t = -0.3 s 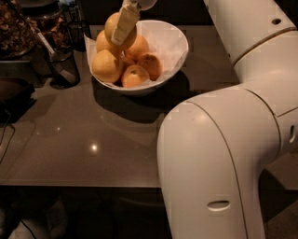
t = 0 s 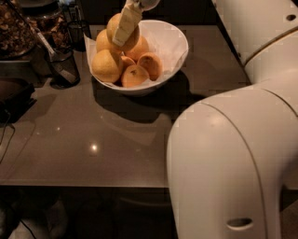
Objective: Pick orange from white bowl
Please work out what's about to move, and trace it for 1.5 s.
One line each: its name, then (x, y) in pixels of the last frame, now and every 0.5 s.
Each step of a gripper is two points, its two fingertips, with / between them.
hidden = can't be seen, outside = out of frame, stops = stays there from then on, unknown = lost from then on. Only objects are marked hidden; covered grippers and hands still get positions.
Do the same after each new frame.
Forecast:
orange: (123, 32) (128, 37) (126, 39) (125, 36)
robot gripper: (118, 44)/(121, 30) (120, 49)/(125, 36) (117, 51)/(124, 38) (114, 47)/(123, 37)

